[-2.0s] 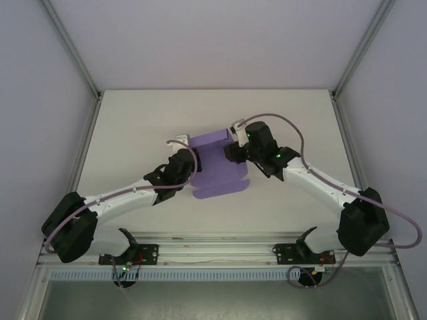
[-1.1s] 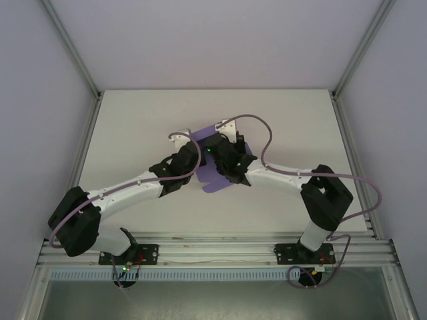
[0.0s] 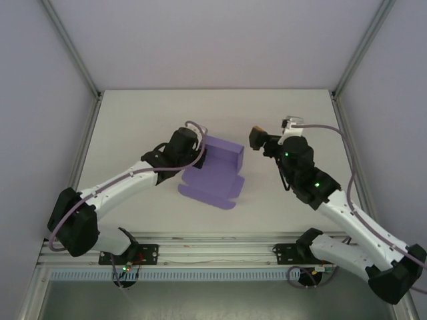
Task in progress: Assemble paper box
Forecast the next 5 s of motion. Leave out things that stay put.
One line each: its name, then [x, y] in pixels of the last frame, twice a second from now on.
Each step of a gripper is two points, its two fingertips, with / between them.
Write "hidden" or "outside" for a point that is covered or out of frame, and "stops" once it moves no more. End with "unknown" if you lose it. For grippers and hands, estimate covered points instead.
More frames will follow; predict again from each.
purple paper box: [213, 171] [200, 185] [207, 187] [212, 183] [211, 181] [215, 180] [215, 180] [215, 180] [215, 180] [215, 180] [209, 164]
robot's left gripper: [203, 149]/[204, 149] [210, 160]/[211, 161] [211, 172]/[212, 173] [214, 171]/[214, 172] [215, 167]/[215, 172] [223, 155]/[223, 172] [212, 128]/[225, 151] [157, 151]/[183, 152] [151, 167]/[175, 165] [157, 166]/[181, 164] [157, 165]/[181, 163]
robot's right gripper: [251, 132]/[278, 128] [257, 149]/[282, 147] [263, 156]/[288, 155] [268, 155]/[292, 156] [267, 155]/[292, 156] [264, 157]/[287, 157] [262, 151]/[286, 149] [228, 164]/[237, 149] [219, 164]/[222, 155] [218, 165]/[220, 161] [219, 167]/[220, 165]

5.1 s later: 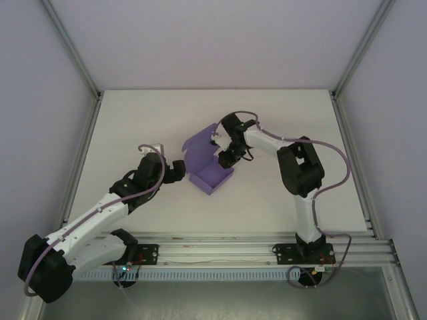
purple paper box: [207, 160] [206, 156] [206, 151] [209, 151] [215, 155] [218, 157] [218, 157] [219, 156] [215, 141] [211, 133] [209, 123]
robot's left gripper: [157, 166]/[181, 164] [156, 165]/[179, 163] [155, 165]/[179, 163] [154, 163]/[178, 162] [155, 163]/[179, 161] [163, 160]/[187, 160] [168, 156]/[191, 157] [166, 157]/[190, 159] [148, 150]/[172, 146] [186, 129]/[203, 133] [187, 117]/[205, 121]
robot's right gripper: [219, 166]/[220, 165] [220, 167]/[222, 164] [226, 162]/[227, 161] [230, 164]/[230, 163] [232, 174]/[235, 173] [223, 163]/[238, 160] [226, 165]/[237, 163] [233, 173]/[233, 173] [224, 147]/[224, 146] [209, 137]/[209, 137] [209, 126]/[210, 125]

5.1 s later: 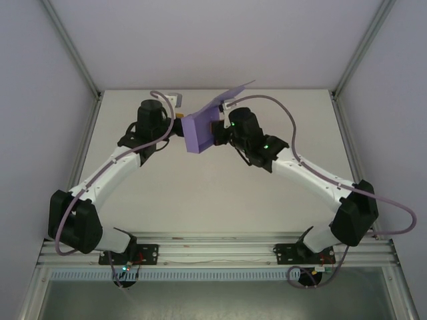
purple paper box: [208, 121] [211, 125] [211, 120] [211, 114] [210, 121] [228, 133] [224, 153] stops
robot's left gripper: [186, 116]/[205, 120] [188, 115]/[207, 121] [184, 113]/[205, 118] [187, 119]/[207, 125] [174, 126]/[197, 130] [143, 142]/[168, 140] [141, 148]/[166, 146] [143, 150]/[168, 148] [150, 149]/[174, 148] [157, 145]/[180, 146] [158, 146]/[181, 147]
robot's right gripper: [209, 125]/[210, 125] [209, 128]/[209, 127] [208, 124]/[208, 124] [210, 122]/[210, 121] [221, 120]/[222, 120] [239, 146]/[240, 146] [237, 175]/[238, 175] [237, 177]/[242, 176] [232, 169]/[246, 166] [233, 158]/[249, 155] [233, 171]/[243, 168]

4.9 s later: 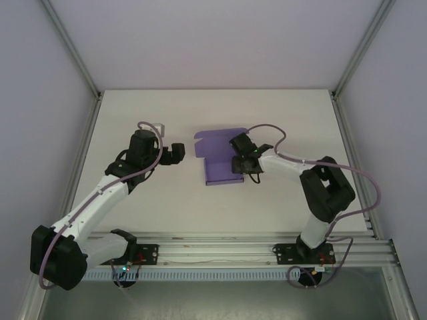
purple paper box: [222, 155] [224, 153] [226, 149] [224, 140] [220, 129] [216, 118] [224, 117] [240, 121] [234, 143] [228, 151] [225, 153]
robot's left gripper: [158, 146]/[181, 147] [158, 146]/[181, 148] [155, 146]/[179, 148] [154, 146]/[177, 145] [187, 128]/[205, 135] [191, 115]/[209, 125] [189, 120]/[208, 128] [168, 126]/[192, 131] [150, 141]/[175, 142] [151, 142]/[176, 143] [153, 144]/[178, 145]
robot's right gripper: [233, 169]/[244, 166] [235, 170]/[240, 169] [237, 166]/[238, 165] [235, 157]/[236, 157] [216, 140]/[217, 140] [215, 130]/[215, 129] [215, 127]/[216, 126] [244, 130]/[245, 129] [247, 161]/[248, 161] [242, 169]/[249, 167] [234, 169]/[248, 165]

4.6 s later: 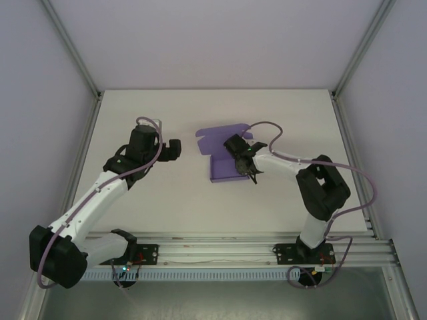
purple paper box: [227, 151] [225, 153] [224, 155] [222, 156] [222, 155] [221, 155] [220, 154] [218, 153] stops
robot's left gripper: [151, 143]/[176, 144] [154, 144]/[178, 145] [155, 145]/[179, 146] [156, 146]/[180, 147] stops
robot's right gripper: [241, 169]/[250, 167] [233, 170]/[248, 166] [230, 169]/[246, 166] [238, 167]/[242, 166] [236, 166]/[239, 166] [233, 165]/[236, 164] [232, 164]/[234, 163] [234, 161]/[242, 160] [233, 163]/[238, 163] [234, 166]/[238, 166] [230, 158]/[236, 158]

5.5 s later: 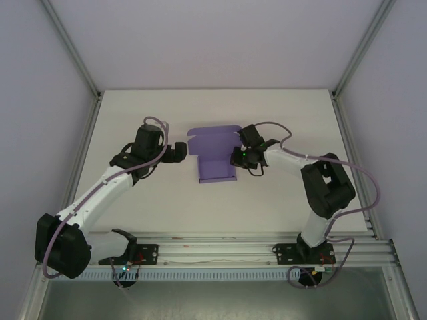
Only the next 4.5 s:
purple paper box: [216, 153] [215, 153] [215, 153] [215, 151] [215, 151] [214, 150] [214, 150] [214, 149] [219, 149] [224, 155]
robot's left gripper: [159, 146]/[183, 148] [159, 146]/[183, 148] [159, 146]/[183, 148] [159, 146]/[183, 148] [159, 146]/[183, 148] [158, 145]/[182, 147] [157, 145]/[181, 146] [157, 144]/[181, 146] [162, 150]/[184, 149] [188, 169]/[207, 169]
robot's right gripper: [229, 163]/[232, 163] [230, 160]/[234, 160] [229, 163]/[233, 163] [228, 161]/[231, 161] [228, 160]/[230, 159] [228, 160]/[231, 159] [227, 160]/[231, 159] [229, 158]/[229, 158] [235, 154]/[235, 154] [238, 164]/[239, 164]

